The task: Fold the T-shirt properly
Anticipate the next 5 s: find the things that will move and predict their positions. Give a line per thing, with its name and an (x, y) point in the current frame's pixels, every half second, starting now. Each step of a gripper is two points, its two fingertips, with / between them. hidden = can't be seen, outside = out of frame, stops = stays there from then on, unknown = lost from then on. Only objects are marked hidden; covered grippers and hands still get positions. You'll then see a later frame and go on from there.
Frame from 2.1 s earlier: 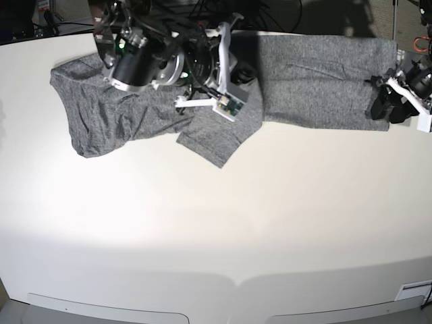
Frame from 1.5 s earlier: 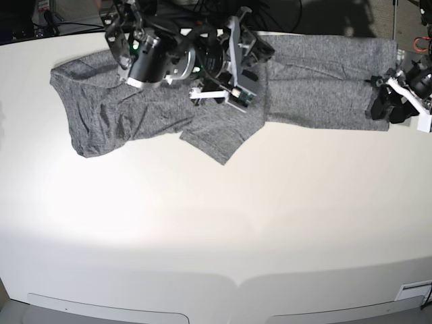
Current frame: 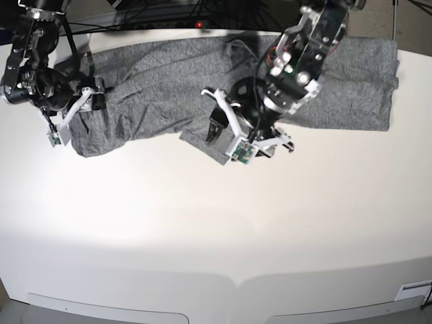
robot's left gripper: (224, 154)/(203, 139) (210, 150)/(192, 138) (205, 142)/(204, 142) (212, 126)/(211, 125) (295, 102)/(294, 102) (356, 107)/(355, 106) (368, 106)/(361, 103) (394, 110)/(374, 105) (411, 117)/(393, 116) (417, 87)/(406, 87) (391, 87)/(383, 89)

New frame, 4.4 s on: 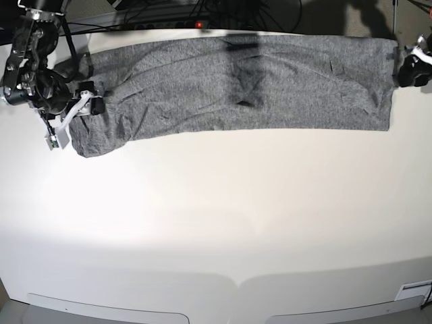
grey T-shirt: (218, 88) (218, 88) (218, 88) (221, 90) (247, 93) (245, 94) (231, 95) (217, 96) (212, 96) stops
robot's left gripper: (412, 86)/(400, 85) (398, 87)/(390, 90) (379, 88)/(372, 89) (385, 94)/(383, 94) (419, 101)/(417, 101) (406, 130)/(404, 130) (352, 121)/(350, 121) (262, 121)/(259, 120) (230, 123)/(210, 113) (265, 110)/(245, 96) (267, 91)/(248, 79)
robot's right gripper: (102, 118)/(83, 123) (102, 116)/(83, 121) (102, 116)/(83, 121) (102, 115)/(83, 120) (103, 115)/(84, 121) (119, 143)/(103, 147) (119, 145)/(103, 149) stops

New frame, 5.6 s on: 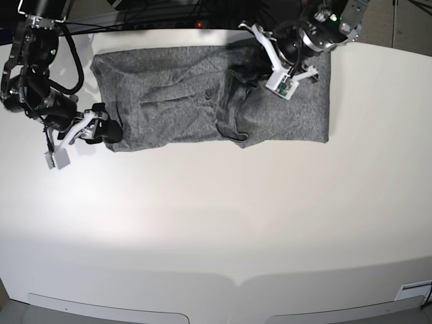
robot's left gripper: (245, 77)/(244, 76) (210, 62)/(210, 61) (211, 68)/(197, 54) (241, 121)/(241, 120) (233, 111)/(233, 110) (207, 126)/(207, 126) (216, 144)/(216, 143) (300, 115)/(284, 107) (316, 120)/(299, 113) (316, 118)/(300, 110) (323, 111)/(307, 103)
robot's right gripper: (119, 146)/(103, 150) (119, 146)/(103, 150) (119, 149)/(102, 153) (118, 155)/(102, 159) (118, 154)/(102, 159) (119, 151)/(102, 156) (99, 137)/(83, 144) (94, 118)/(81, 119) (116, 108)/(103, 111) (138, 103)/(124, 107) (150, 102)/(149, 103)

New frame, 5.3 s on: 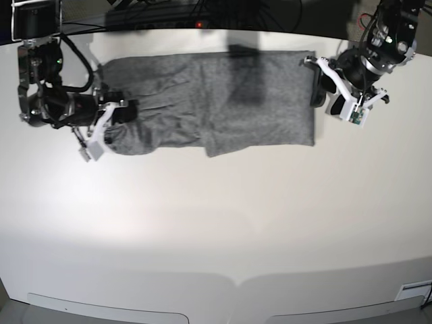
grey T-shirt: (208, 101) (203, 103) (217, 103) (229, 103) (231, 103) (233, 104) (234, 105) (234, 105) (234, 105) (235, 104) (240, 103)
robot's left gripper: (327, 111)/(311, 103) (305, 92)/(290, 85) (275, 89)/(260, 83) (275, 89)/(260, 82) (277, 89)/(263, 82) (307, 95)/(292, 86) (247, 124)/(230, 111) (204, 138)/(189, 125) (229, 145)/(214, 133) (214, 133)/(213, 133) (275, 105)/(274, 105)
robot's right gripper: (127, 112)/(126, 113) (135, 124)/(134, 124) (202, 132)/(200, 133) (266, 128)/(264, 130) (313, 118)/(294, 134) (296, 158)/(278, 176) (146, 155)/(126, 163) (100, 127)/(81, 132) (94, 130)/(75, 134) (95, 134)/(76, 138) (95, 134)/(76, 138)

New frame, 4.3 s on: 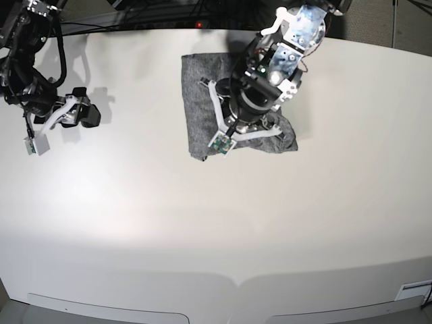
grey T-shirt: (234, 105) (238, 103) (243, 102) (247, 101) (248, 101) (249, 100) (258, 114) (264, 131) (248, 126) stops
robot's left gripper: (222, 133)/(221, 131) (238, 116)/(237, 115) (306, 95)/(305, 94) (350, 111)/(331, 102) (315, 100)/(314, 99) (279, 76)/(279, 76) (287, 89)/(287, 88) (290, 132)/(290, 132) (297, 152)/(297, 152) (322, 115)/(322, 115) (360, 34)/(360, 33)
robot's right gripper: (95, 130)/(76, 134) (95, 134)/(76, 138) (95, 134)/(76, 138) (95, 134)/(76, 138) (162, 164)/(161, 165) (213, 176)/(213, 176) (207, 147)/(207, 148) (220, 107)/(220, 107) (203, 117)/(202, 117) (129, 108)/(129, 108) (111, 20)/(111, 20)

